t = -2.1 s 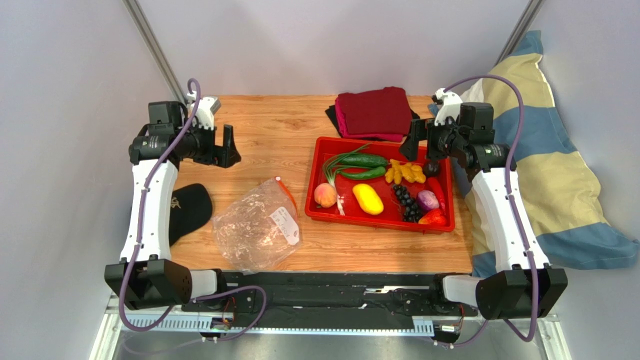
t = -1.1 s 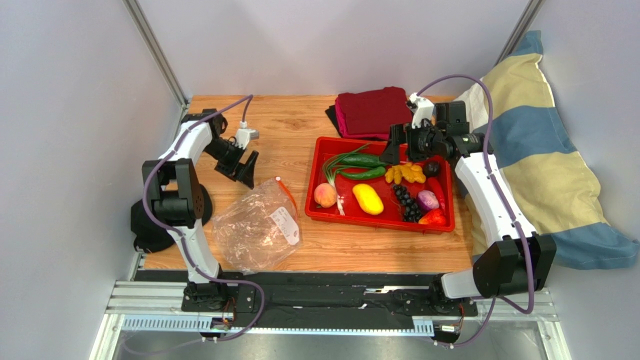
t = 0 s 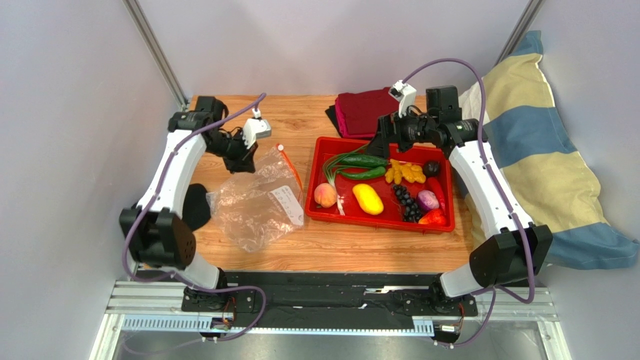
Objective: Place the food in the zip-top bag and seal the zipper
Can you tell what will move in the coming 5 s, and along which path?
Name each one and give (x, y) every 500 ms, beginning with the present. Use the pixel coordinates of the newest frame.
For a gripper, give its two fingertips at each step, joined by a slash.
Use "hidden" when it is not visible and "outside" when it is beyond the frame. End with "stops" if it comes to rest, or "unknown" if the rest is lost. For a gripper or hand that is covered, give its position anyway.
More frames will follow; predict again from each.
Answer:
clear zip-top bag: (258, 200) (275, 184) (287, 181) (285, 181) (285, 182) (288, 177) (293, 162) (284, 159) (288, 155) (304, 148) (301, 152)
robot's left gripper: (255, 171)/(255, 171) (263, 162)/(263, 162) (270, 156)/(270, 156) (272, 156)/(272, 156) (273, 156)/(273, 156) (273, 157)/(273, 157) (276, 154)/(276, 154) (252, 128)/(270, 141) (243, 131)/(272, 143) (262, 133)/(287, 148) (284, 142)/(299, 151)
robot's right gripper: (365, 151)/(383, 141) (336, 166)/(347, 147) (319, 190)/(323, 172) (310, 193)/(313, 177) (311, 198)/(313, 182) (310, 193)/(312, 182) (305, 180)/(307, 174) (311, 142)/(311, 142) (305, 141)/(305, 141) (308, 139)/(308, 139) (303, 139)/(303, 139)

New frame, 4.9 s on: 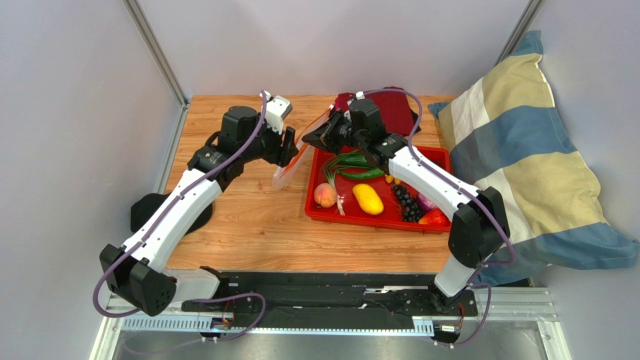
clear zip-top bag: (301, 152) (297, 153) (287, 149) (282, 158) (286, 168) (295, 178) (292, 177) (291, 177) (287, 180) (288, 189) (286, 193)
peach: (325, 195) (325, 195) (325, 195) (325, 195) (325, 195) (325, 195) (325, 195) (325, 195) (331, 175) (305, 143) (304, 163)
robot's left gripper: (283, 142)/(298, 151) (289, 140)/(296, 145) (270, 130)/(270, 130) (271, 136)/(271, 136) (272, 170)/(272, 170) (276, 167)/(276, 167) (275, 169)/(275, 169) (274, 169)/(274, 169) (275, 168)/(275, 168) (283, 170)/(283, 170) (285, 166)/(285, 166)
robot's right gripper: (303, 139)/(303, 139) (300, 142)/(300, 142) (309, 150)/(309, 150) (316, 158)/(316, 158) (309, 166)/(315, 163) (325, 176)/(342, 165) (321, 191)/(338, 178) (321, 199)/(331, 189) (327, 179)/(337, 170) (305, 143)/(313, 134) (300, 167)/(310, 159)

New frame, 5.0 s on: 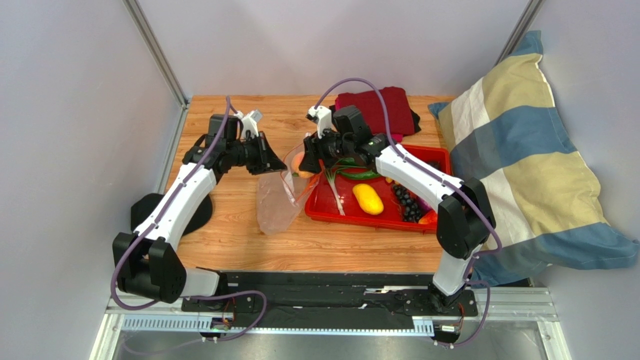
clear zip-top bag: (286, 193) (287, 196) (293, 180) (295, 174) (293, 161) (289, 165) (290, 170) (295, 170) stops
peach: (304, 165) (303, 160) (304, 158) (304, 158) (295, 165) (284, 180) (276, 186) stops
yellow mango: (368, 199) (368, 199) (368, 199) (368, 199) (368, 199) (368, 199) (368, 199) (368, 199) (365, 187) (357, 152) (329, 143)
robot's left gripper: (286, 167)/(286, 167) (289, 163)/(289, 163) (292, 156)/(292, 156) (292, 156)/(292, 156) (274, 146)/(274, 146) (261, 154)/(261, 154) (282, 155)/(282, 155) (286, 155)/(286, 155) (286, 155)/(286, 155) (287, 155)/(287, 155) (293, 154)/(293, 154)
robot's right gripper: (300, 168)/(311, 159) (295, 172)/(310, 155) (321, 153)/(336, 143) (319, 158)/(319, 158) (309, 147)/(309, 147) (317, 154)/(317, 154) (331, 166)/(345, 157) (355, 195)/(374, 186) (361, 203)/(377, 193) (349, 164)/(362, 157) (309, 134)/(321, 131)

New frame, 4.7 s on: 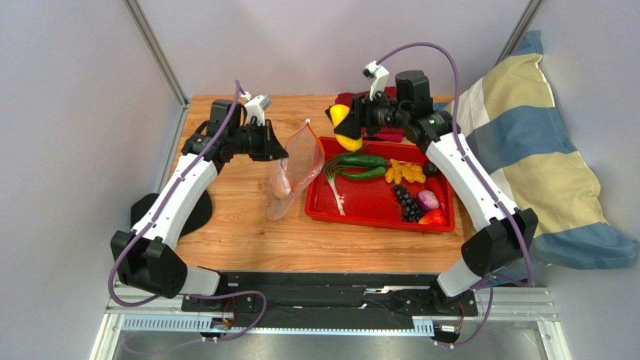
peach: (280, 185) (281, 190) (279, 196) stops
yellow mango: (346, 128) (314, 158) (286, 175) (279, 179) stops
purple onion: (428, 200) (428, 200) (428, 200) (428, 200) (429, 200) (423, 187) (394, 162) (316, 144) (296, 172) (292, 181) (292, 181)
robot's right gripper: (335, 130)/(347, 124) (292, 147)/(307, 143) (320, 137)/(340, 129) (406, 182)/(427, 171) (419, 208)/(434, 197) (419, 206)/(431, 197) (396, 154)/(407, 148) (314, 150)/(322, 142) (306, 162)/(321, 148) (382, 177)/(402, 166) (393, 207)/(412, 198)

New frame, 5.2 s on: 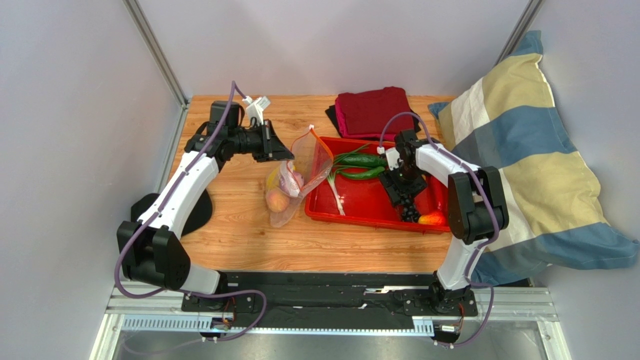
dark grape bunch: (407, 204) (406, 203) (364, 146) (323, 133) (304, 158) (303, 161) stops
red-orange pear-shaped fruit: (432, 218) (431, 218) (425, 217) (422, 216) (421, 215) (422, 216) (423, 216) (419, 207) (371, 165) (311, 154) (307, 176)
robot's right gripper: (394, 206)/(410, 198) (397, 197)/(398, 196) (366, 124)/(367, 123) (307, 134)/(308, 133) (307, 155)/(324, 146) (388, 188)/(405, 170) (414, 221)/(428, 203) (419, 222)/(429, 209) (381, 151)/(393, 142) (309, 159)/(318, 150) (332, 154)/(347, 143)

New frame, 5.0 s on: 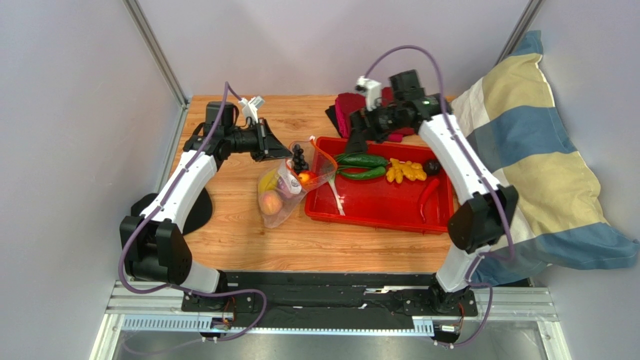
clear zip-top bag: (294, 181) (294, 181) (292, 183) (290, 185) (290, 185) (290, 185) (290, 185) (290, 185) (289, 186) (286, 189) (284, 195)
yellow ginger root: (406, 171) (406, 171) (405, 172) (396, 169) (391, 170) (390, 170) (392, 171) (389, 165) (363, 160) (324, 180) (316, 177)
robot's left gripper: (293, 154)/(293, 154) (293, 154)/(293, 154) (292, 157)/(292, 157) (292, 157)/(292, 157) (292, 157)/(292, 157) (292, 157)/(292, 157) (292, 157)/(292, 157) (292, 157)/(292, 157) (293, 157)/(293, 157) (292, 160)/(292, 160) (298, 171)/(298, 171)
robot's right gripper: (346, 151)/(362, 140) (406, 177)/(425, 164) (404, 181)/(420, 166) (402, 188)/(413, 174) (404, 184)/(406, 182) (396, 186)/(412, 170) (394, 185)/(407, 171) (400, 179)/(410, 168) (358, 172)/(363, 155) (337, 188)/(338, 172) (329, 185)/(331, 168)

